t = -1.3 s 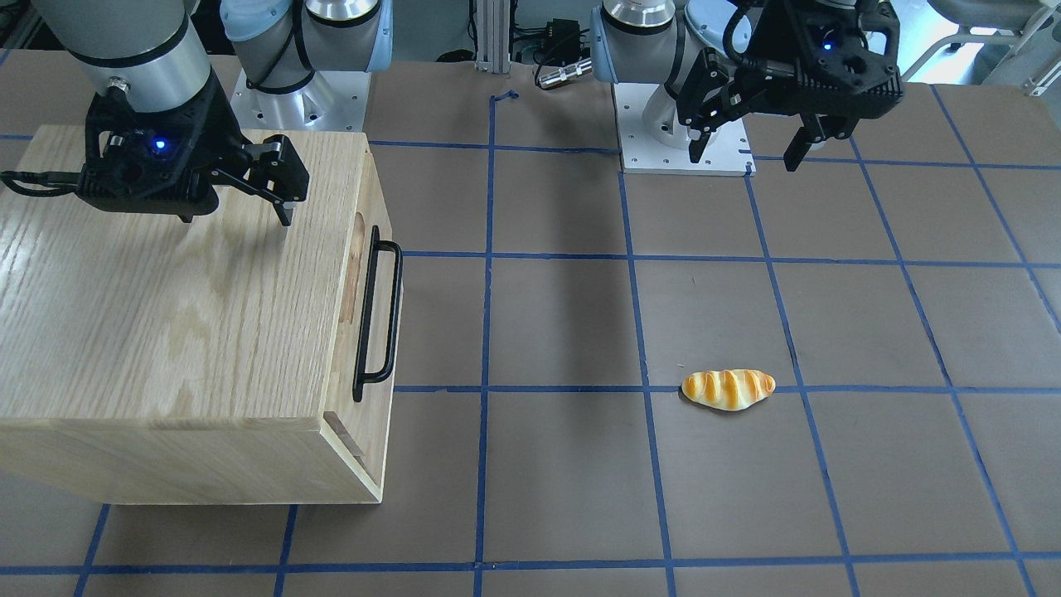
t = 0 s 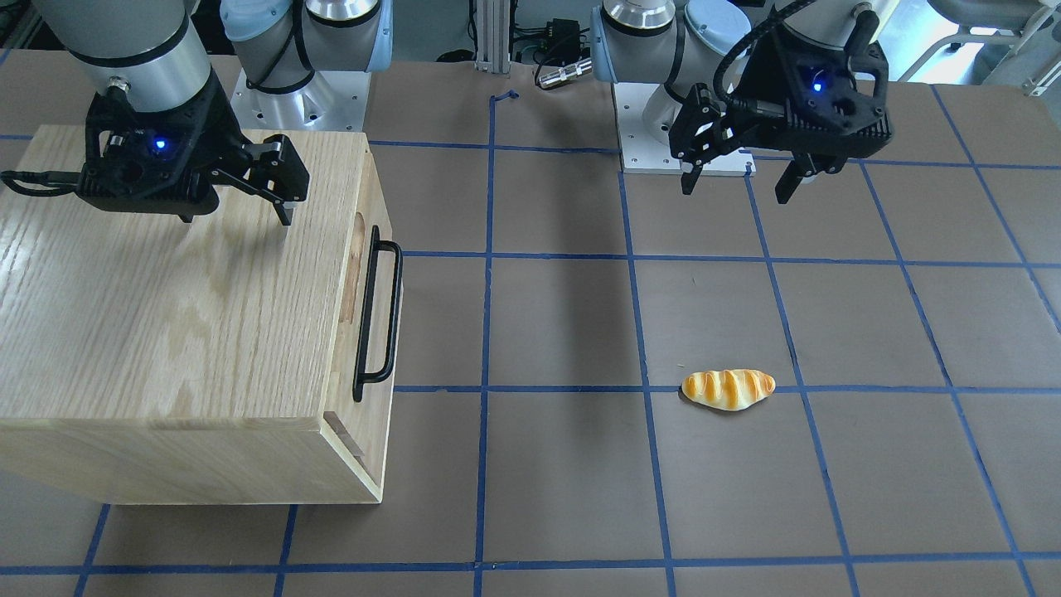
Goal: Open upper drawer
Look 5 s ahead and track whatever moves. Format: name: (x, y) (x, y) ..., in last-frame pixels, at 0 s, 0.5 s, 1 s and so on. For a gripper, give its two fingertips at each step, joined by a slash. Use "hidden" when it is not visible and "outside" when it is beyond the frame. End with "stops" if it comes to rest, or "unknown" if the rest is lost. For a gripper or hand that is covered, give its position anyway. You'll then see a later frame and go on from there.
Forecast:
wooden upper drawer with black handle: (260, 308) (260, 308) (260, 308) (260, 308) (260, 308) (260, 308) (260, 308) (261, 308) (262, 308) (276, 308) (297, 308)
robot's left gripper: (776, 195)/(690, 187) (754, 233)/(670, 225) (650, 310)/(570, 302) (534, 338)/(457, 329) (491, 335)/(416, 323) (468, 331)/(394, 317) (460, 328)/(386, 313) (454, 326)/(381, 310) (454, 327)/(382, 310) (479, 331)/(406, 316) (500, 339)/(427, 326)

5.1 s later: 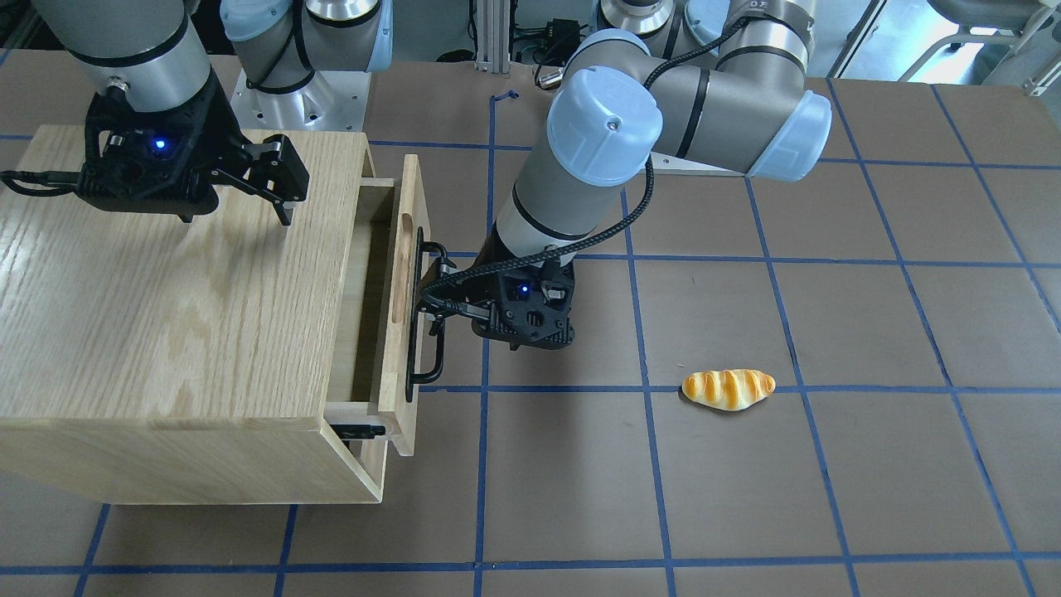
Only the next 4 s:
wooden upper drawer with black handle: (302, 308) (336, 308) (370, 308) (400, 308) (423, 308) (446, 308) (461, 308) stops
robot's left gripper: (509, 342)/(436, 330) (547, 344)/(475, 333) (575, 342)/(504, 333) (604, 336)/(534, 328) (641, 333)/(573, 328) (664, 331)/(596, 327) (723, 264)/(647, 260) (774, 189)/(690, 186) (780, 175)/(694, 171)

